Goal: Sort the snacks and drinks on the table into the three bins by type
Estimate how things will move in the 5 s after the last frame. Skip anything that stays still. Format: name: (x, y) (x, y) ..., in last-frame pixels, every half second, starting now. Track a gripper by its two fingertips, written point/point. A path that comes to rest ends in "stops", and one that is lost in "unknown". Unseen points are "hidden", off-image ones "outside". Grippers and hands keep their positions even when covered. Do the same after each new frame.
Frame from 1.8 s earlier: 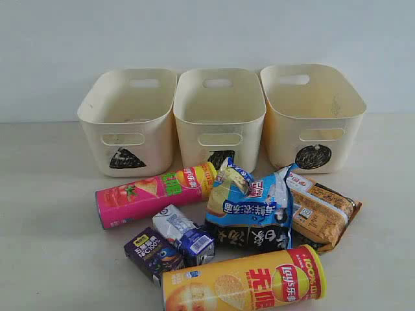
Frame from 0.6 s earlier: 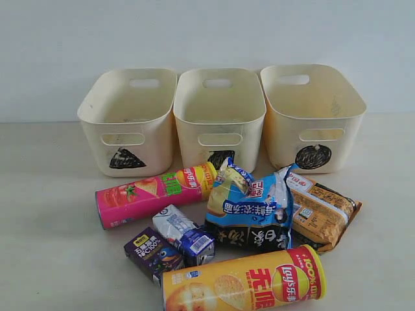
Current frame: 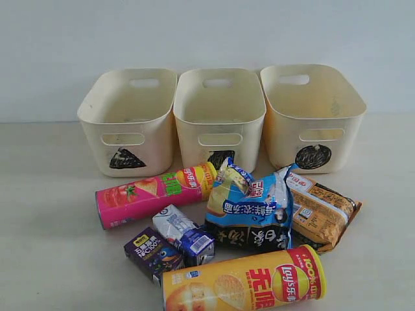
blue noodle bag: (250, 209) (250, 209) (250, 209) (250, 209) (250, 209) (249, 209) (246, 207) (249, 185) (273, 101) (308, 61) (329, 50)
orange noodle bag: (307, 211) (307, 211) (307, 211) (307, 211) (307, 211) (306, 211) (300, 211) (296, 211) stops
yellow chip can: (243, 284) (243, 284) (243, 284) (243, 284) (243, 284) (243, 284) (244, 287) (249, 300) (247, 296) (245, 287) (243, 282)
robot's right gripper: outside outside (345, 135)/(348, 136) (287, 161)/(332, 158) (254, 199)/(298, 193) (232, 203)/(273, 201) (226, 219)/(251, 211) (237, 195)/(250, 188) (265, 91)/(282, 81) (332, 6)/outside (321, 53)/(340, 48)

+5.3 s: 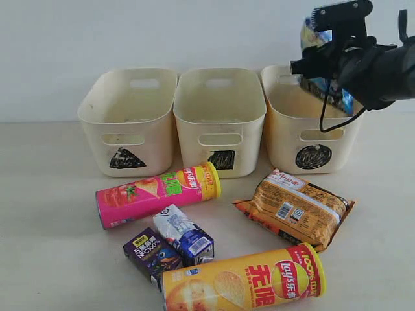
blue noodle bag: (327, 68) (324, 113) stops
orange noodle bag: (296, 211) (296, 211) (296, 211) (296, 211) (296, 211) (296, 211) (292, 210) (282, 209) (279, 211) (292, 211) (296, 195)
robot's right gripper: (310, 56)/(345, 50) (332, 33)/(333, 33) (359, 94)/(359, 94) (344, 188)/(352, 196) (340, 212)/(374, 248) (338, 204)/(370, 241) (317, 196)/(349, 225) (295, 198)/(325, 217) (302, 209)/(318, 219) (318, 191)/(318, 191) (314, 166)/(315, 166)

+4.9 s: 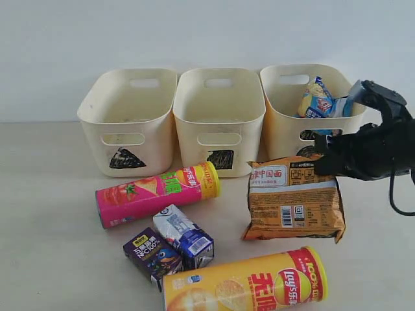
orange noodle bag: (295, 199) (300, 179) (303, 161) (314, 101) (337, 49) (327, 76) (303, 105) stops
robot's right gripper: (316, 170)/(316, 170) (307, 143)/(307, 143) (309, 121)/(309, 121) (315, 48)/(315, 48) outside (333, 37)/(333, 37) (321, 29)/(347, 43) (345, 12)/(346, 12) (375, 30)/(375, 30) outside outside

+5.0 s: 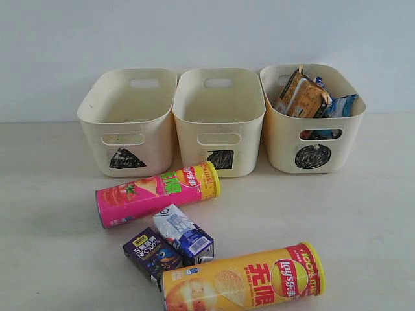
yellow chip can: (243, 282) (243, 282) (243, 282) (243, 282) (243, 282) (243, 282) (243, 282) (243, 282) (243, 282) (243, 282) (248, 275)
robot's left gripper: outside outside outside outside outside outside outside (107, 228)/(108, 232) (204, 221)/(215, 239) (255, 236)/(272, 298) (241, 263)/outside

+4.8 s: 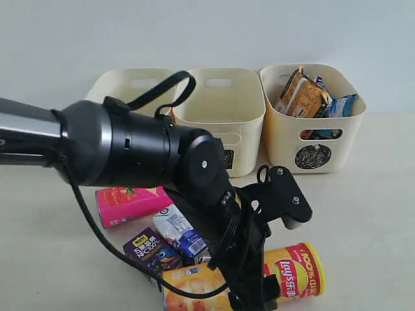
yellow chip can: (243, 282) (254, 264) (268, 199) (210, 70) (125, 6) (106, 23) (122, 56) (138, 89) (143, 102) stops
robot's left gripper: (254, 253)/outside (243, 271)/outside (271, 194)/(295, 239) (226, 52)/(271, 69) outside (86, 10)/(122, 7) (111, 37)/(142, 34) (112, 49)/(149, 47) (122, 23)/(124, 23) (93, 32)/(96, 32) (148, 141)/(149, 143)

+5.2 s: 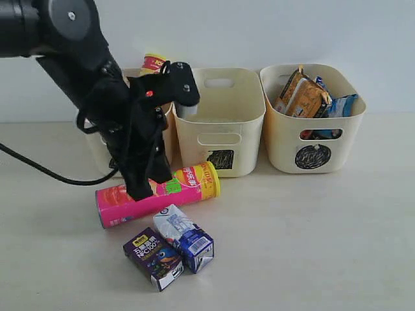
pink chip can: (158, 195) (158, 195) (158, 195) (158, 201) (152, 138) (145, 75) (127, 22) (117, 29) (112, 45) (133, 86) (148, 107)
purple juice box: (154, 258) (154, 258) (152, 260) (151, 262) (150, 263) stops
robot's left gripper: (165, 178)/(166, 180) (177, 163)/(187, 206) (179, 174)/(191, 216) (178, 183)/(188, 214) (172, 149)/(186, 179) (158, 66)/(184, 95) outside outside (92, 23)/(124, 17) (92, 45)/(131, 42) (83, 10)/(89, 10)

